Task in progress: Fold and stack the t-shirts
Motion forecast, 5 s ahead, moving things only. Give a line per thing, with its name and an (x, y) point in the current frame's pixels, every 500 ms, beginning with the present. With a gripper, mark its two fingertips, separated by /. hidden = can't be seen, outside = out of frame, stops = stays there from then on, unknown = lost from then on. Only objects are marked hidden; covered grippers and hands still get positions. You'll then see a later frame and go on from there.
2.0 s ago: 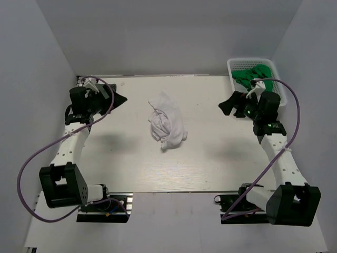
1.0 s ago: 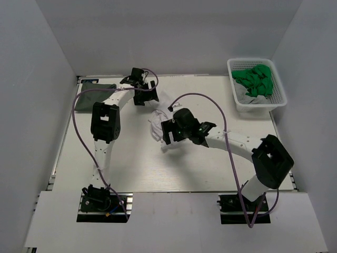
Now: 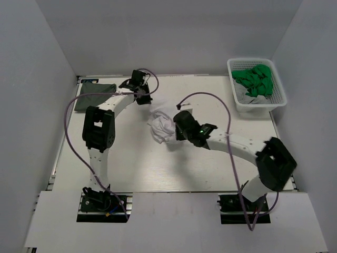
white t-shirt: (166, 121) (170, 113) (174, 105) (164, 116) (158, 135) (174, 138) (176, 134) (175, 140) (169, 143) stops
robot's left gripper: (150, 102)/(150, 102) (136, 72)/(136, 72) (110, 58)/(110, 58) (83, 58)/(83, 58) (117, 65)/(117, 65) (124, 107)/(138, 101) (134, 115)/(148, 109) (122, 145)/(136, 137) (110, 151)/(125, 141) (118, 124)/(133, 117) (126, 133)/(141, 127)
robot's right gripper: (178, 132)/(178, 132) (202, 111)/(202, 111) (210, 87)/(210, 87) (235, 90)/(235, 90) (193, 80)/(193, 80) (186, 106)/(201, 100) (194, 128)/(209, 126) (195, 144)/(209, 143) (190, 156)/(204, 153) (189, 113)/(204, 113) (193, 109)/(206, 112)

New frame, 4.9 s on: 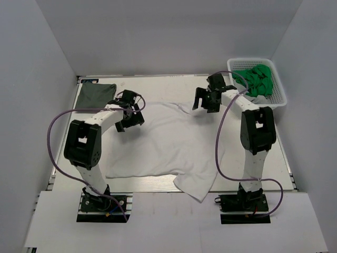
robot's right gripper: (193, 109)/(207, 112) (193, 111)/(206, 115) (195, 107)/(199, 108) (197, 107)/(197, 107) (198, 88)/(198, 88) (191, 109)/(204, 109) (188, 108)/(201, 109) (191, 105)/(200, 106) (197, 105)/(197, 105) (200, 86)/(200, 86) (199, 81)/(212, 87)

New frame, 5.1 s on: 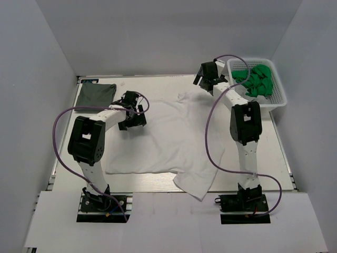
white t-shirt: (170, 139) (170, 139) (174, 127) (177, 116) (177, 115) (177, 115) (177, 115) (177, 115) (177, 115) (177, 115) (177, 118)
robot's left gripper: (127, 129)/(142, 125) (118, 124)/(134, 119) (127, 115)/(141, 111) (133, 102)/(147, 98) (121, 116)/(137, 108) (114, 152)/(128, 142) (118, 151)/(130, 141) (125, 146)/(125, 146) (126, 146)/(126, 146) (126, 146)/(126, 146) (127, 151)/(127, 151)
robot's right gripper: (198, 82)/(211, 88) (196, 115)/(211, 118) (202, 108)/(216, 112) (204, 95)/(217, 98) (207, 98)/(222, 102) (215, 139)/(231, 145) (215, 145)/(231, 151) (218, 147)/(234, 153) (211, 158)/(226, 163) (207, 162)/(217, 166) (212, 167)/(212, 167)

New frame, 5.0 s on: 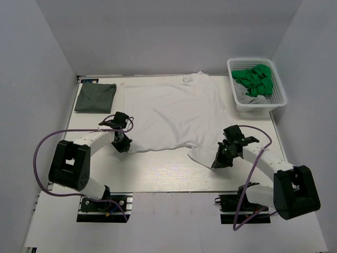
white t-shirt: (177, 118) (176, 125) (176, 121) (176, 116) (176, 114) (176, 113) (176, 113) (175, 117) (174, 129) (173, 137) (173, 137)
robot's left gripper: (127, 150)/(127, 150) (124, 157)/(124, 157) (125, 141)/(125, 141) (123, 132)/(123, 132) (124, 125)/(124, 125) (117, 127)/(127, 116) (120, 120)/(131, 108) (129, 132)/(140, 121) (123, 153)/(135, 141) (111, 122)/(125, 111) (113, 116)/(126, 109)
robot's right gripper: (212, 167)/(212, 167) (211, 175)/(211, 175) (208, 142)/(208, 142) (211, 119)/(211, 119) (209, 112)/(209, 112) (204, 103)/(216, 109) (207, 114)/(220, 119) (206, 129)/(219, 135) (207, 150)/(220, 155) (207, 118)/(220, 123) (206, 107)/(220, 111)

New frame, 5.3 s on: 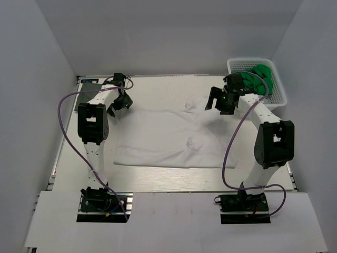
white t-shirt: (173, 137) (173, 136) (172, 135) (172, 135) (173, 135) (173, 134) (173, 137) (173, 141) (173, 144) stops
robot's left gripper: (114, 116)/(127, 108) (121, 111)/(124, 109) (123, 110)/(123, 110) (124, 110)/(124, 110) (124, 110)/(125, 110) (125, 110)/(125, 110) (124, 116)/(124, 116) (122, 114)/(122, 114) (119, 120)/(120, 120) (119, 127)/(119, 127) (103, 138)/(116, 128)
robot's right gripper: (206, 109)/(220, 113) (206, 109)/(220, 113) (205, 98)/(219, 101) (201, 92)/(214, 94) (199, 96)/(206, 96) (206, 98)/(206, 98) (211, 102)/(211, 102) (217, 112)/(217, 112) (216, 126)/(216, 126) (214, 138)/(214, 138) (206, 152)/(221, 152)

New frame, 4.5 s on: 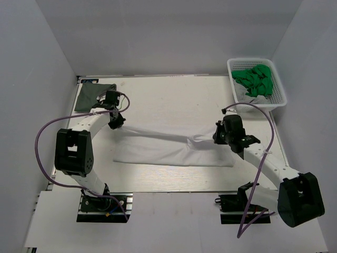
white t-shirt: (173, 145) (173, 146) (173, 146) (173, 147) (172, 147) (169, 145) (165, 137) (174, 130) (176, 130) (176, 130) (176, 125)
robot's left gripper: (119, 126)/(119, 126) (104, 140)/(117, 129) (124, 124)/(137, 115) (126, 141)/(139, 132) (124, 143)/(137, 134) (123, 152)/(137, 142) (144, 166)/(159, 157) (170, 161)/(185, 153) (175, 149)/(192, 144) (139, 153)/(158, 147) (130, 159)/(147, 151)
robot's right gripper: (214, 136)/(214, 136) (206, 152)/(221, 153) (190, 141)/(202, 141) (192, 152)/(205, 153) (195, 151)/(208, 152) (194, 144)/(207, 147) (179, 102)/(190, 105) (176, 92)/(186, 94) (178, 93)/(189, 95) (183, 109)/(195, 110) (178, 123)/(191, 123)

